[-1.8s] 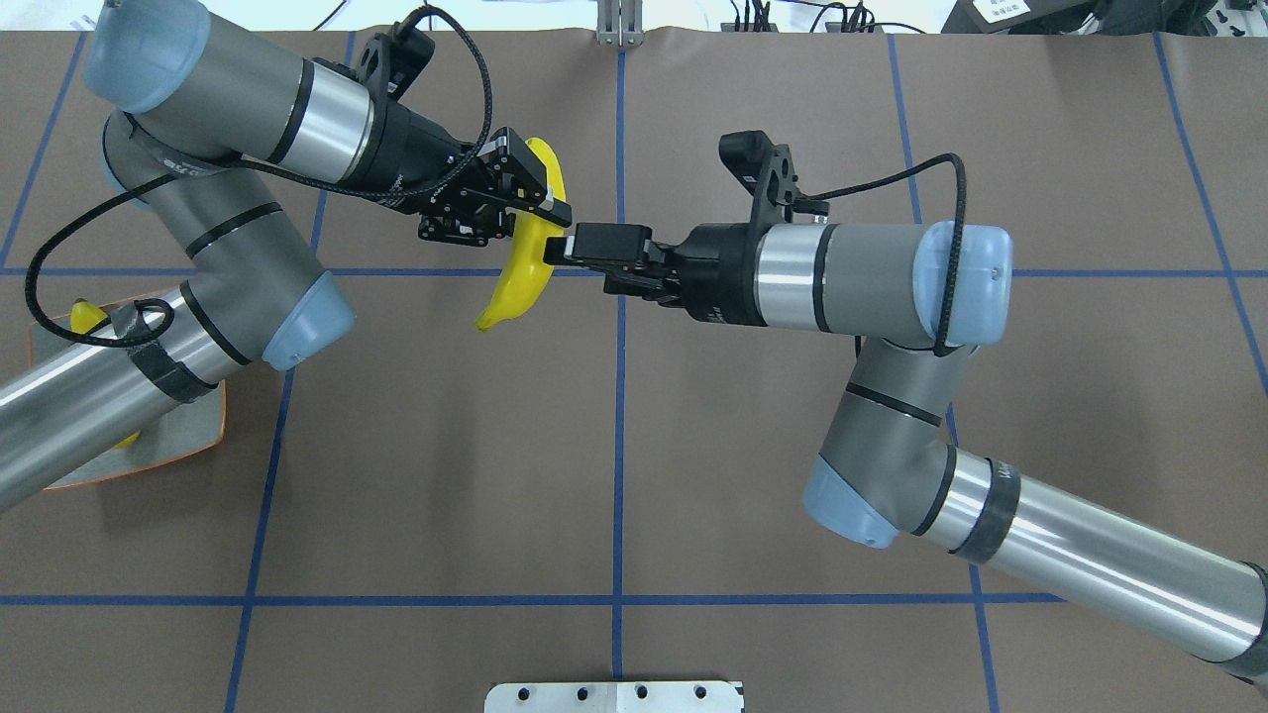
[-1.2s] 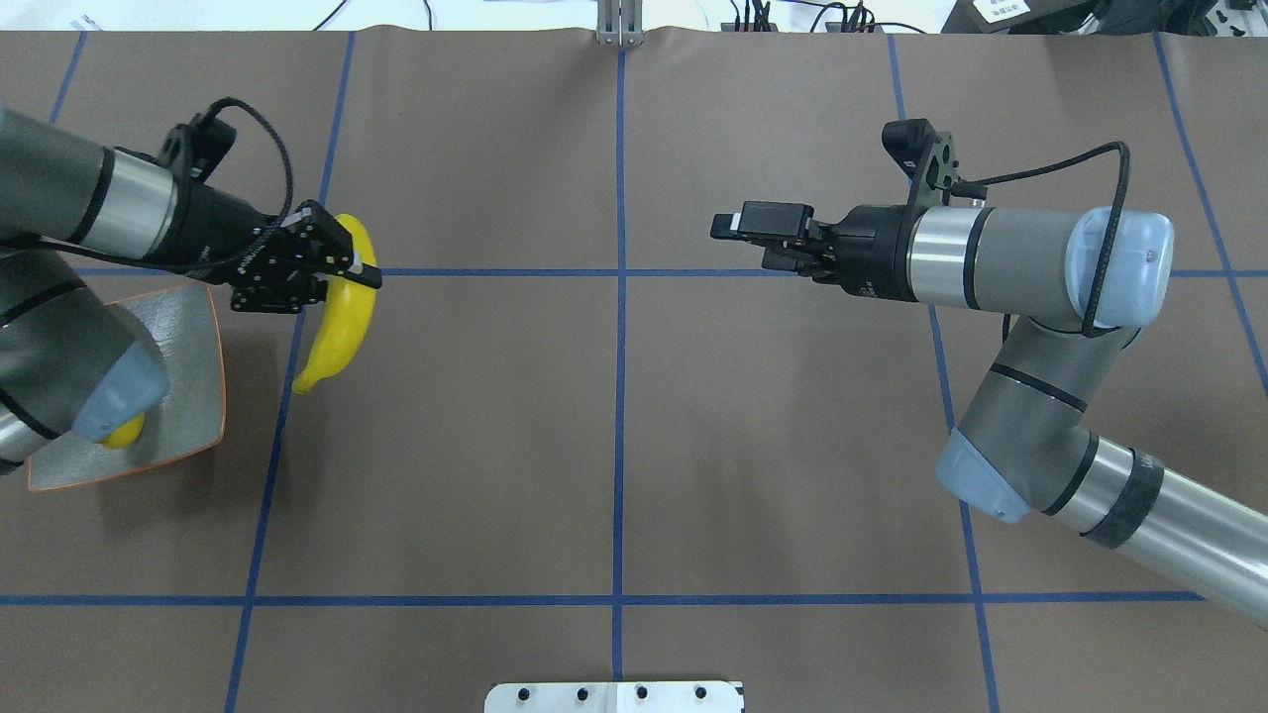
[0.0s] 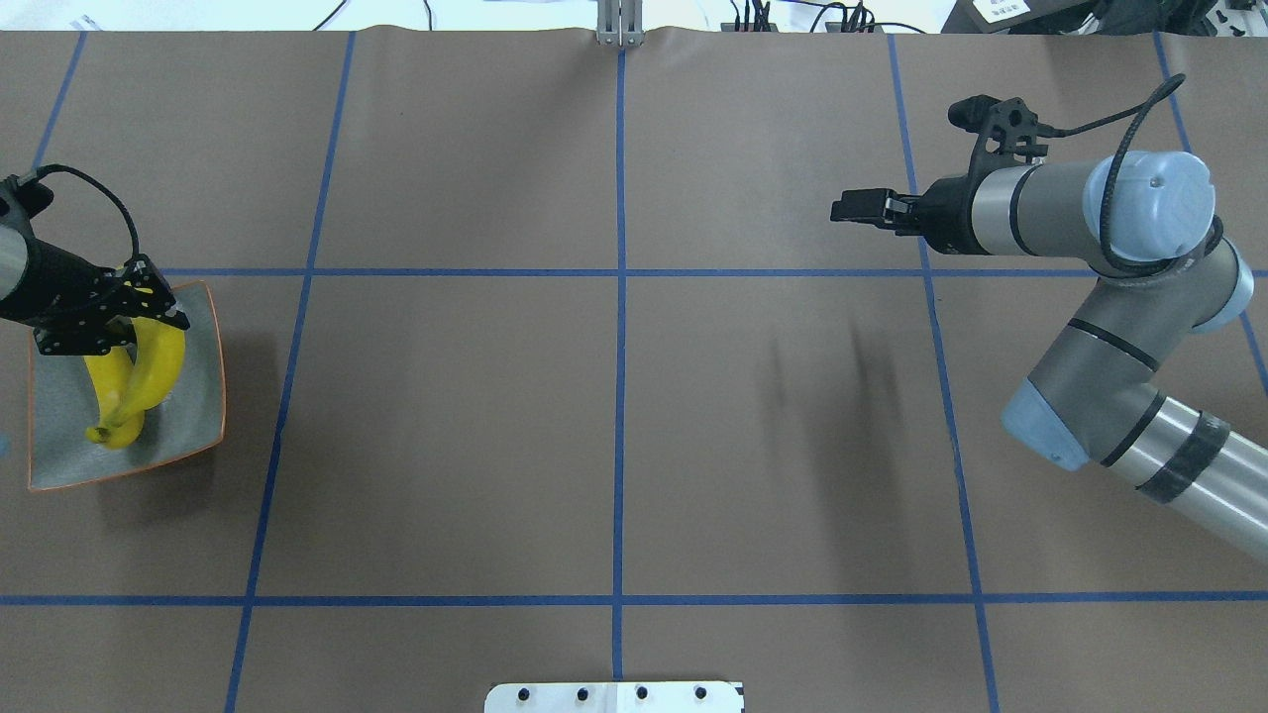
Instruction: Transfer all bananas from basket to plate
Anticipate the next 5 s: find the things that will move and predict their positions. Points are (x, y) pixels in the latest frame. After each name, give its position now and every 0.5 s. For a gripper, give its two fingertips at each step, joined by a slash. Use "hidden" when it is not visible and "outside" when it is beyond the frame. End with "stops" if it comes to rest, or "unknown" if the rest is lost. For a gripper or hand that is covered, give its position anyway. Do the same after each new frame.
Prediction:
robot's left gripper: (164, 339)/(188, 322) (152, 348)/(178, 332) (131, 351)/(186, 323) (108, 326)/(180, 291) (77, 287)/(150, 261) (83, 279)/(156, 254) (86, 276)/(159, 253) (88, 273)/(160, 249) (88, 271)/(161, 247) (92, 269)/(165, 244) (100, 264)/(172, 238)
robot's right gripper: (836, 212)/(895, 225) (878, 201)/(941, 208) (892, 190)/(956, 197) (955, 166)/(1019, 174) (1130, 160)/(1202, 164) outside outside outside outside outside outside

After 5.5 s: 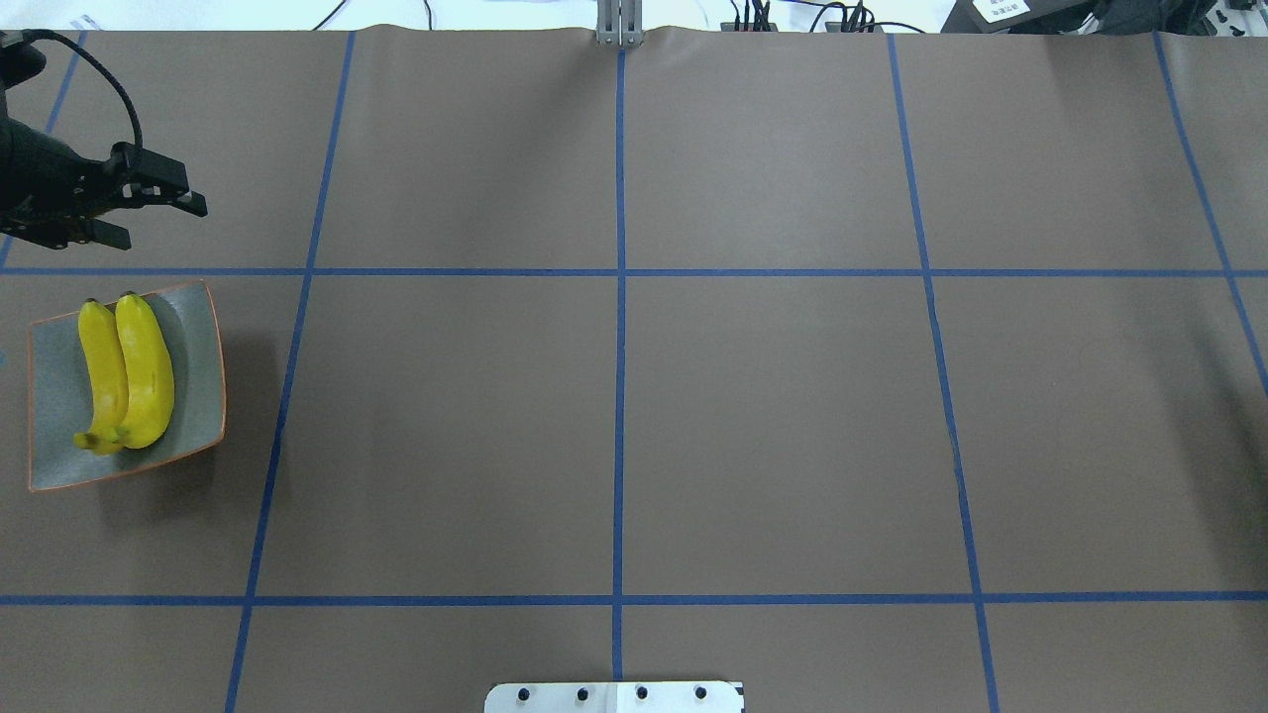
curved yellow banana: hidden (1092, 119) (917, 117) (768, 144) (679, 171) (615, 194) (601, 190) (594, 183) (598, 192) (553, 223) (389, 259)
robot's left gripper: (136, 236)/(206, 206) (248, 187)/(313, 142) (373, 192)/(430, 135) (462, 200)/(517, 137) (514, 195)/(568, 132) (551, 205)/(602, 142) (568, 217)/(616, 152) (583, 221)/(628, 159) (614, 210)/(634, 182) (584, 235)/(602, 209) (401, 272)/(420, 254)
robot's right gripper: outside (1117, 156)/(1147, 174) (895, 151)/(922, 174) (748, 181)/(771, 209) (659, 221)/(683, 249) (601, 236)/(627, 267) (587, 229)/(611, 262) (581, 222)/(603, 258) (578, 217)/(604, 261) (647, 199)/(688, 275) (774, 212)/(819, 265)

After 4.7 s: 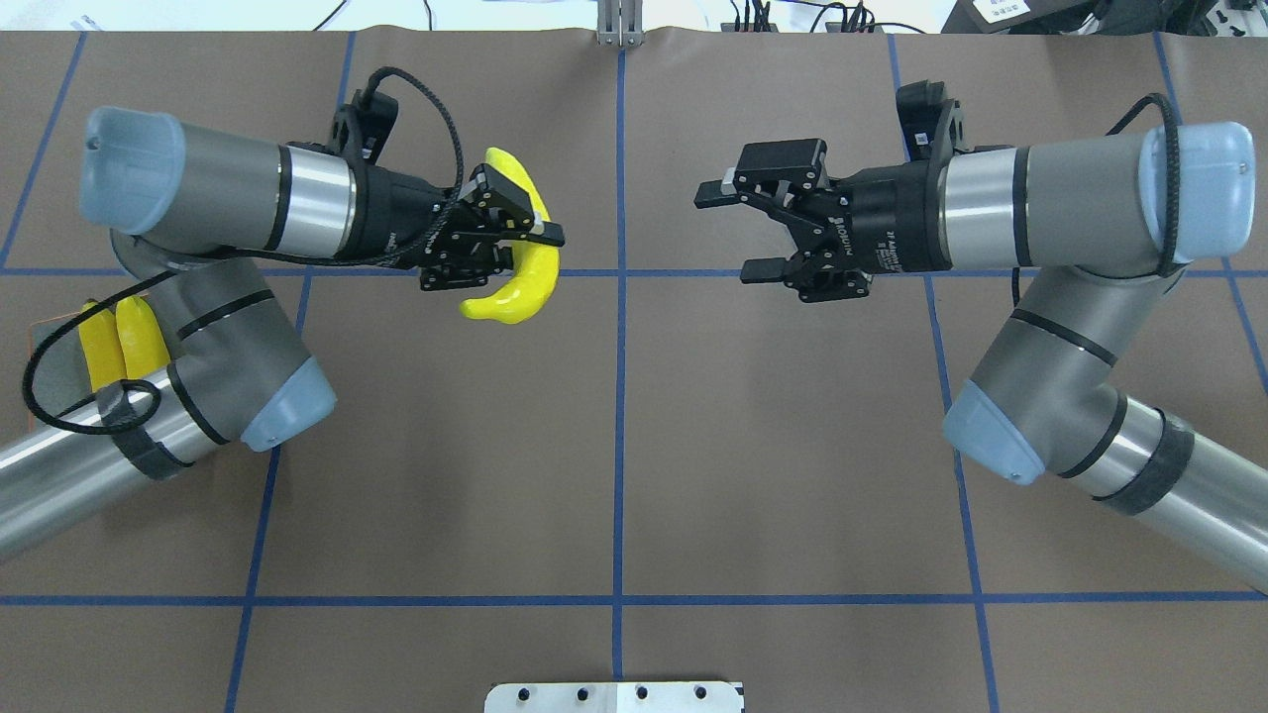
curved yellow banana: (521, 240) (324, 269) (241, 303) (182, 333) (163, 349) (166, 367) stops
robot's left gripper: (538, 257)/(556, 234) (344, 285)/(363, 268) (247, 336)/(268, 322) (197, 351)/(221, 340) (176, 363)/(201, 353) (140, 353)/(196, 331) (64, 302)/(122, 291) outside/(11, 257) outside stops
robot's right gripper: (697, 201)/(738, 270) (795, 211)/(842, 259) (863, 217)/(917, 247) (865, 224)/(922, 248) (864, 225)/(921, 249) (875, 217)/(932, 239) (956, 203)/(1016, 218) (1118, 213)/(1185, 219) outside outside outside

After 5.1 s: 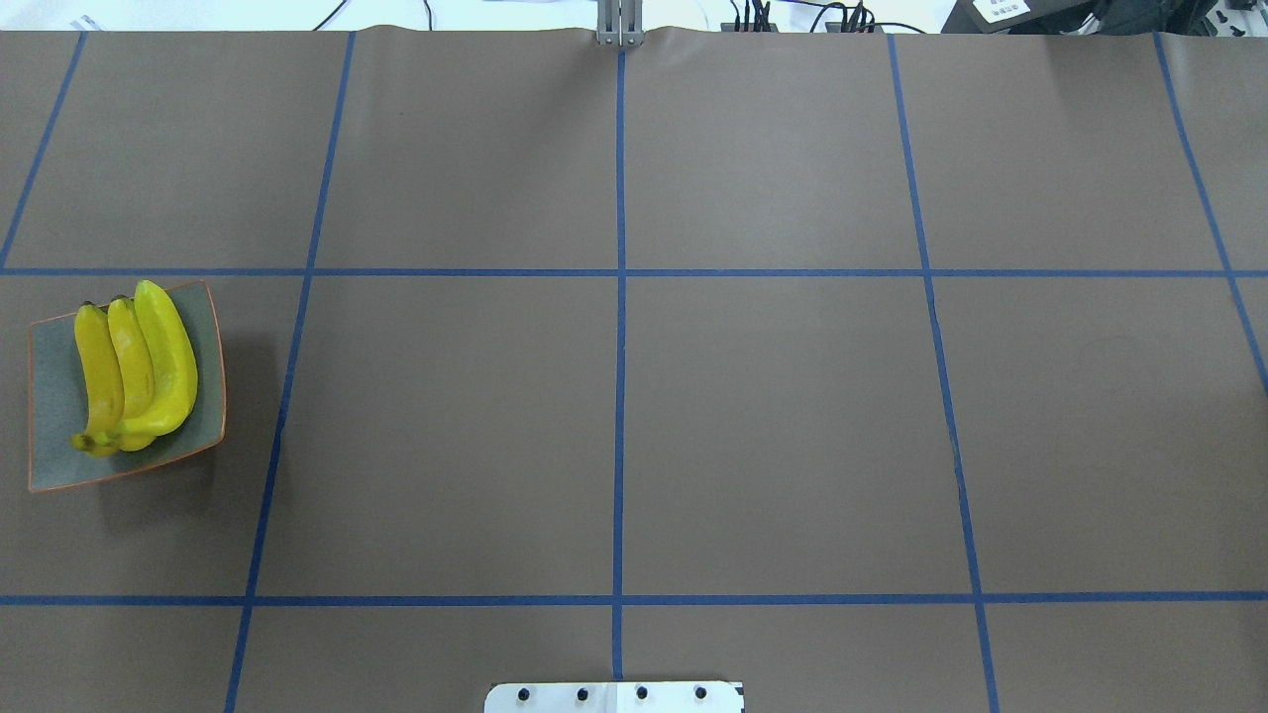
long yellow banana: hidden hidden hidden hidden hidden hidden hidden hidden hidden (768, 224) (667, 252)
robot's left gripper: outside outside outside outside outside outside outside/(13, 223) (97, 178)/(159, 156) (256, 161)/(318, 127) (372, 172)/(436, 134) (442, 190)/(502, 149)
robot's right gripper: outside outside outside outside outside outside outside (1190, 173)/(1222, 187) (928, 164)/(957, 185) (731, 228)/(760, 242) (610, 256)/(639, 273)

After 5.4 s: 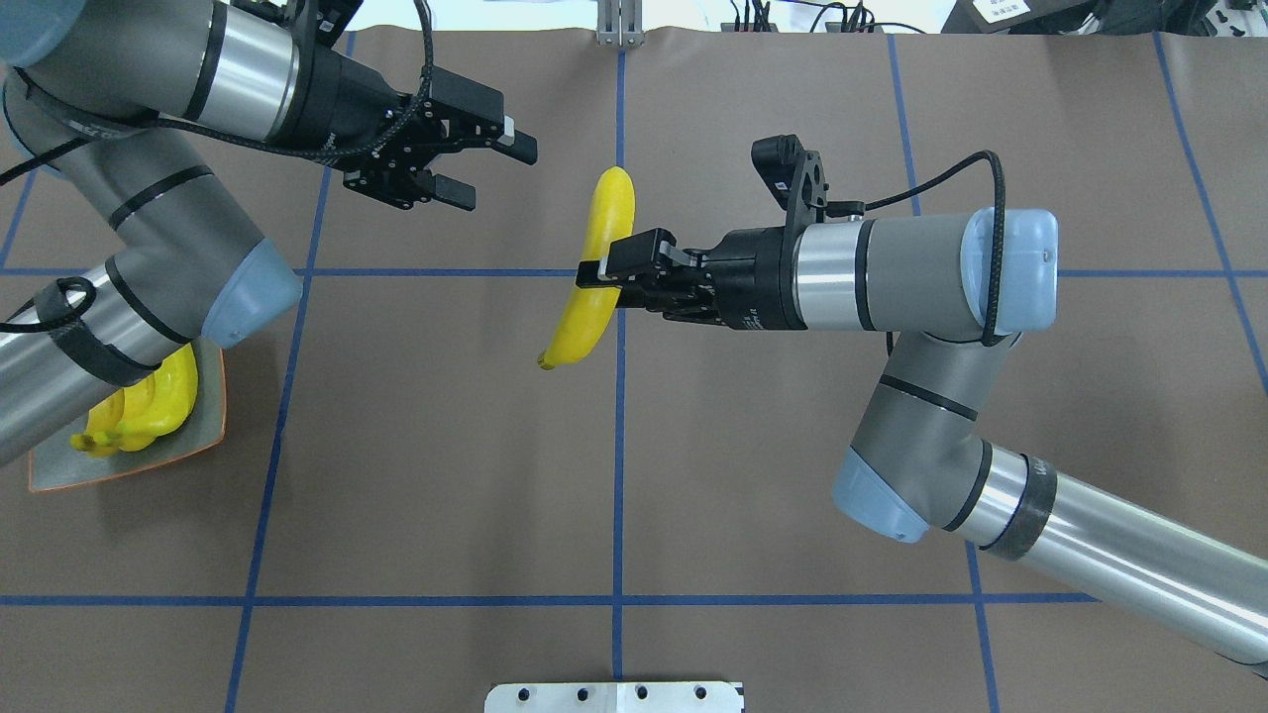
long yellow banana: (596, 271) (577, 281) (556, 277) (551, 268) (552, 269) (492, 272) (327, 263) (151, 268) (63, 284) (15, 292) (2, 316)
robot's left gripper: (476, 197)/(531, 155) (511, 226)/(565, 183) (533, 245)/(586, 203) (550, 255)/(596, 218) (568, 251)/(592, 232) (532, 258)/(555, 237) (325, 219)/(344, 196) (168, 253)/(188, 235) (82, 274)/(108, 264) (4, 276)/(39, 268) outside/(22, 298)
robot's right gripper: (579, 277)/(605, 295) (562, 290)/(586, 307) (544, 285)/(568, 302) (539, 276)/(564, 294) (539, 274)/(563, 291) (620, 269)/(657, 301) (776, 201)/(818, 235) (899, 130)/(955, 159) (981, 144)/(1047, 156) (1020, 146)/(1090, 153) (1082, 159)/(1155, 165)

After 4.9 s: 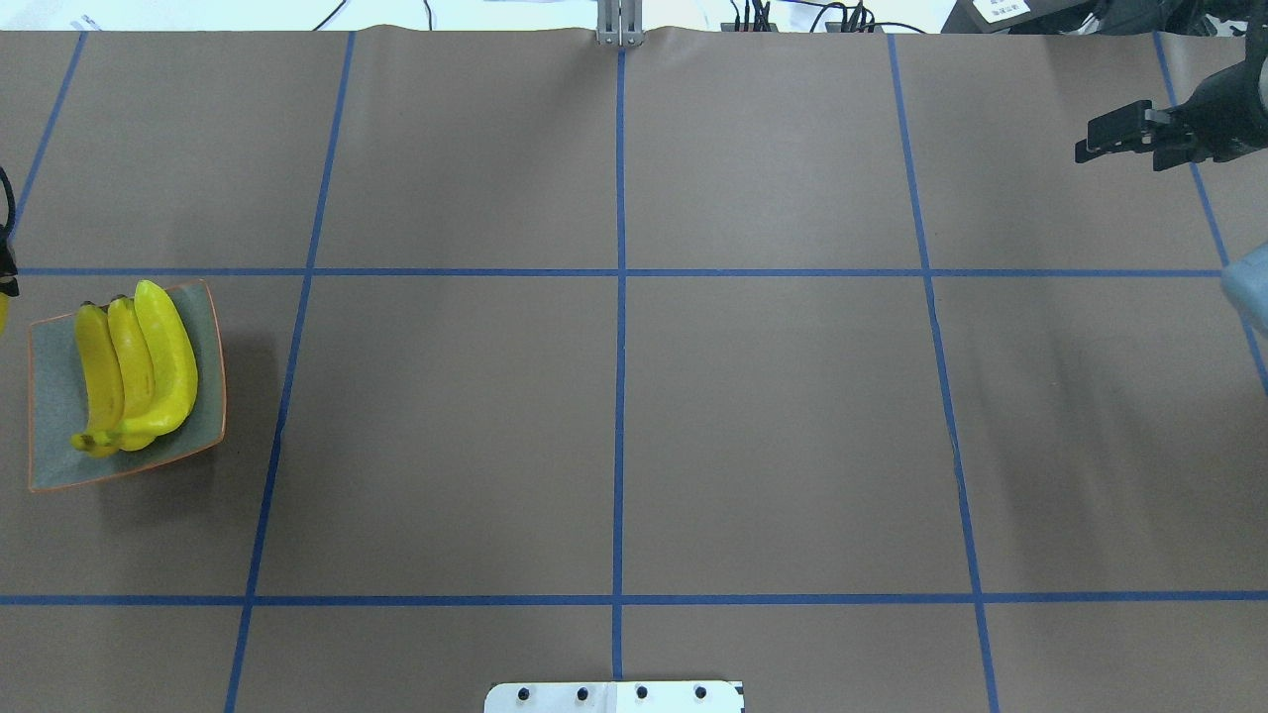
long yellow banana: (0, 307) (16, 383) (21, 403) (24, 418) (37, 416) (51, 413) stops
robot's left gripper: outside/(19, 292) (25, 353)/(64, 343) (35, 380)/(75, 369) (31, 388)/(70, 377) (31, 389)/(74, 377) (7, 392)/(97, 368) (25, 369)/(114, 350) outside/(74, 304) outside/(4, 262) outside outside
robot's right gripper: (1077, 156)/(1150, 162) (1089, 170)/(1162, 177) (1087, 170)/(1161, 177) (1086, 170)/(1160, 178) (1085, 169)/(1159, 178) (1096, 163)/(1169, 173) (1139, 139)/(1214, 151) (1237, 147)/outside outside outside outside

